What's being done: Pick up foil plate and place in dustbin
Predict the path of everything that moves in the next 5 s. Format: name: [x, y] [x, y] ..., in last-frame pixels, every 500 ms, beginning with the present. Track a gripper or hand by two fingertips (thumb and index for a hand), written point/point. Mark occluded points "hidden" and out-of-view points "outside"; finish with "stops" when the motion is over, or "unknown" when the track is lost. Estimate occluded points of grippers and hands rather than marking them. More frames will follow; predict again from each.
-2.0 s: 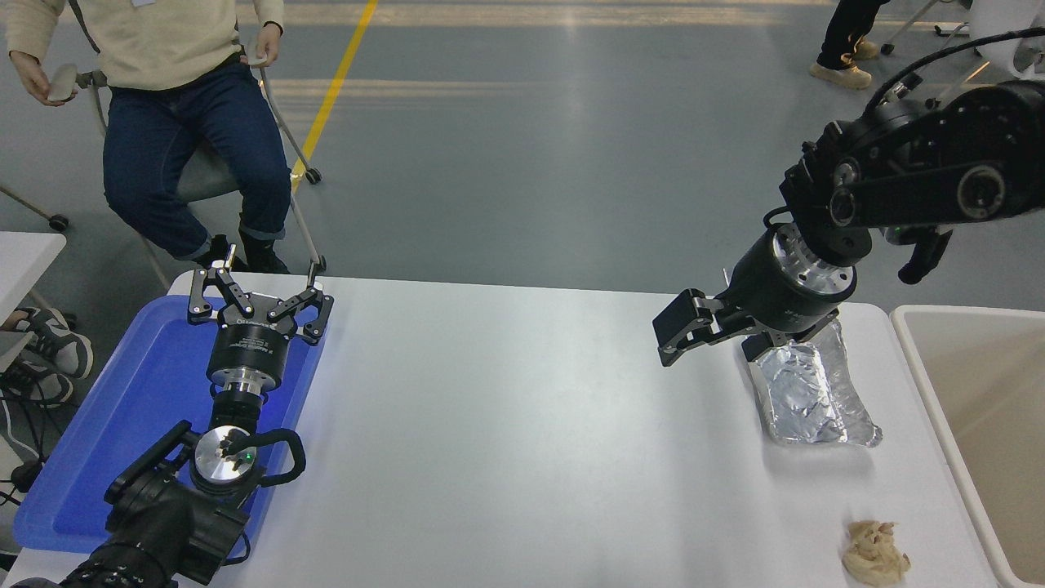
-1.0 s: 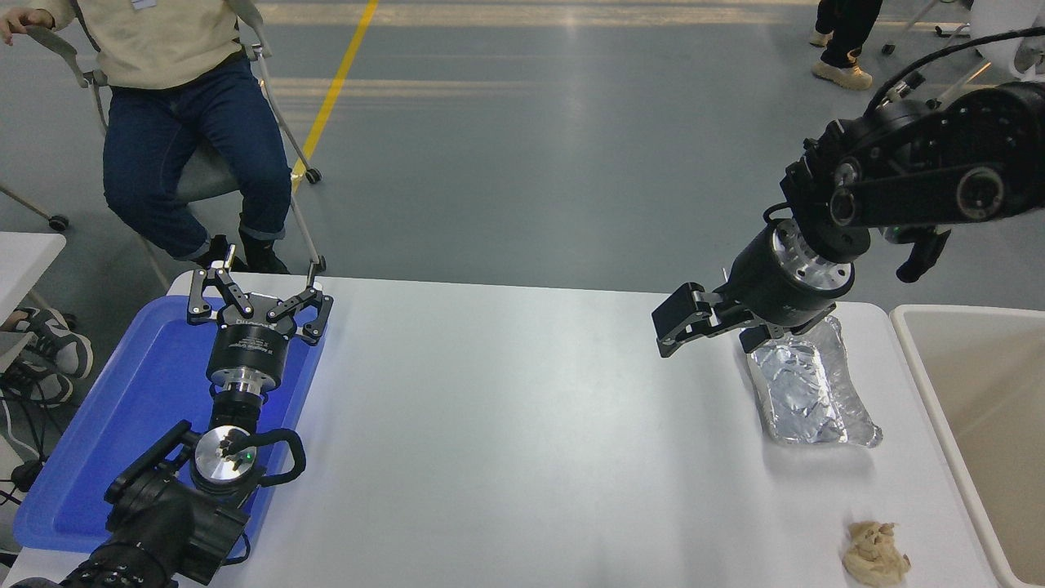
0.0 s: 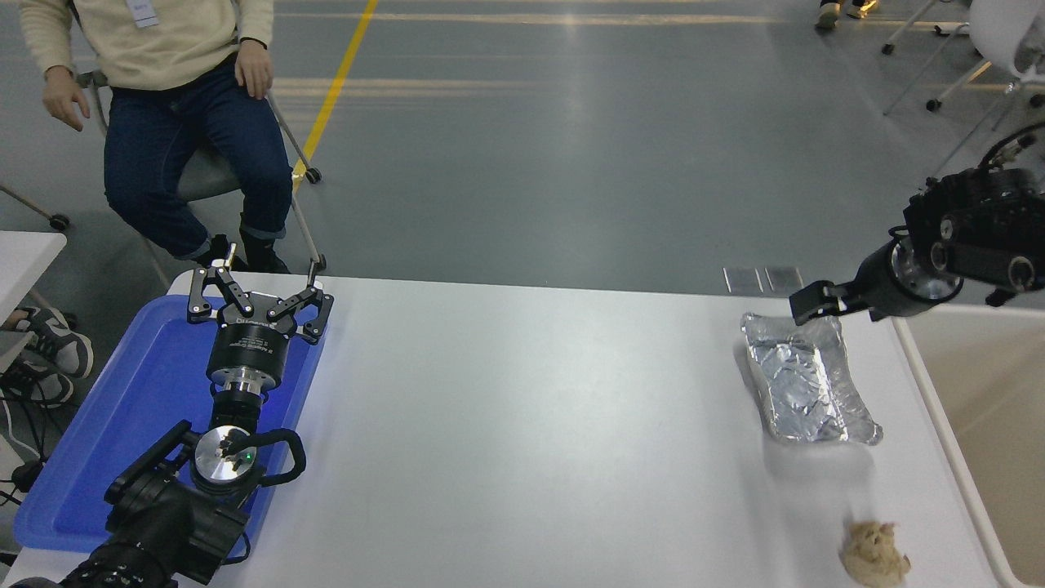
silver foil plate: [805, 381] [805, 381] [805, 381] [805, 381] [804, 381] [804, 375] [792, 363] [782, 326] [778, 291] [781, 265] [782, 254]
robot's right gripper: [800, 317]/[870, 315] [842, 345]/[911, 344] [832, 366]/[899, 366] [814, 392]/[877, 390] [830, 393]/[857, 392] [845, 397]/[845, 397] [836, 384]/[836, 384] [832, 335]/[832, 335] [828, 287]/[828, 287] [840, 265]/[840, 265] [838, 256]/[838, 256]

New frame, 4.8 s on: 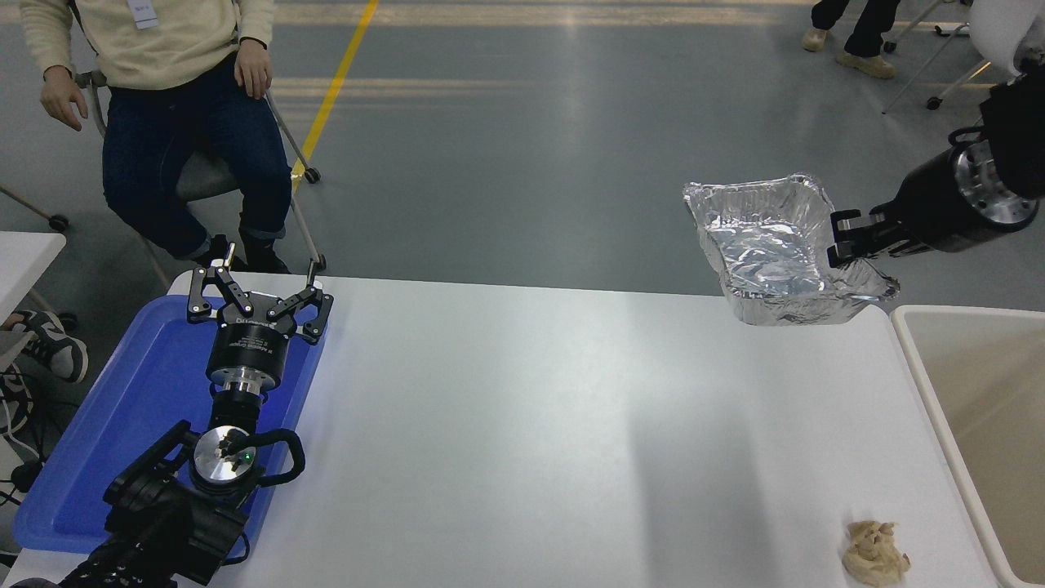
silver foil plate: [781, 252] [784, 258] [844, 264] [994, 279] [1038, 292] [1043, 312] [1041, 364] [1037, 402] [1031, 411] hidden hidden
robot's right gripper: [837, 256]/[837, 256] [841, 261]/[841, 261] [887, 268]/[887, 268] outside outside outside outside outside outside outside outside

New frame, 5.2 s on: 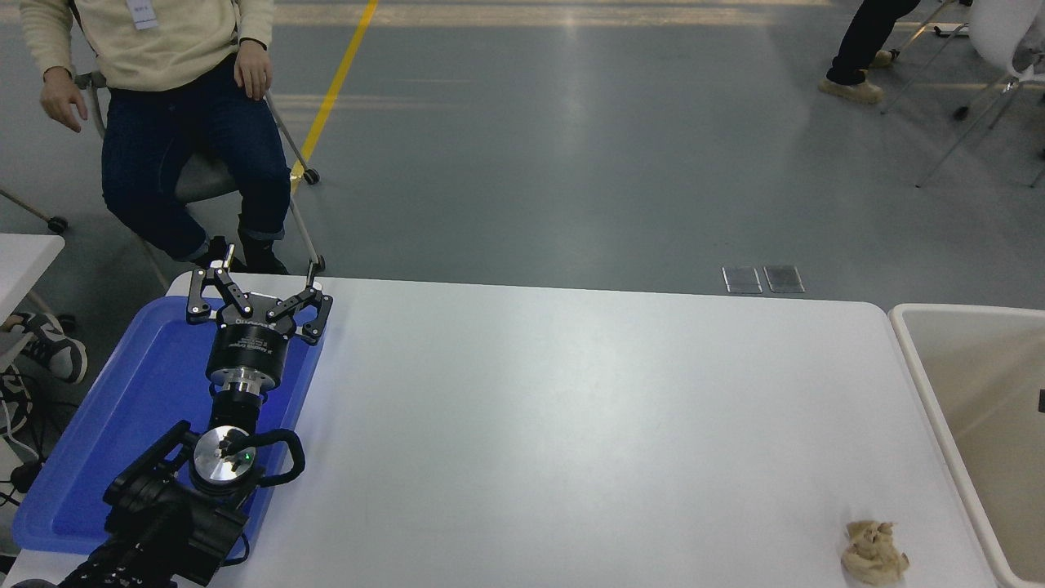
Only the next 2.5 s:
human hand on the left: [85, 116]/[78, 132] [86, 115]/[80, 131] [134, 102]/[136, 119] [176, 100]/[184, 116] stops
human hand on the right: [237, 82]/[250, 98] [225, 62]/[232, 82] [185, 34]/[181, 57] [172, 33]/[161, 58] [184, 42]/[181, 63] [181, 45]/[189, 63]
robot's right gripper: outside [1003, 339]/outside [933, 349]/[1014, 358] [830, 358]/[905, 363] [729, 332]/[800, 335] [701, 343]/[775, 343]

